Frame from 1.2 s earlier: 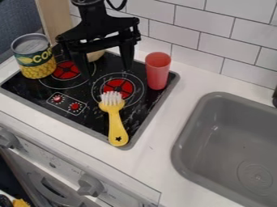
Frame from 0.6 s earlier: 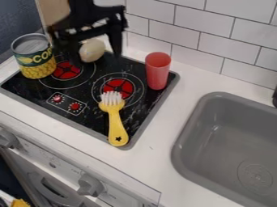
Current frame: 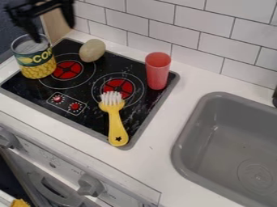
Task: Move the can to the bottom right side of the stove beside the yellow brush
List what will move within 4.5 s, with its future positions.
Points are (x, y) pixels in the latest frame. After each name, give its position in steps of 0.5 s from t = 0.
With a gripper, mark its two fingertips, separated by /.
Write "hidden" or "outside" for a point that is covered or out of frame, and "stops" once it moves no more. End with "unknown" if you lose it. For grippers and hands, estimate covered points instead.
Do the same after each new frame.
yellow and green corn can: (34, 56) (34, 56) (34, 56) (35, 59) (39, 70) (61, 76) (83, 82) (101, 89) (113, 94) (115, 97)
yellow brush with white bristles: (114, 118) (114, 118) (114, 118) (114, 118) (114, 118) (114, 118) (114, 118) (127, 125) (136, 132) (139, 135)
black robot gripper: (39, 42)/(72, 28) (15, 34)/(42, 20) (3, 38)/(28, 27) (4, 52)/(31, 40) (14, 70)/(43, 56) (37, 78)/(64, 60) (59, 84)/(84, 64) (76, 89)/(104, 69) (87, 93)/(115, 72) (82, 81)/(112, 64)

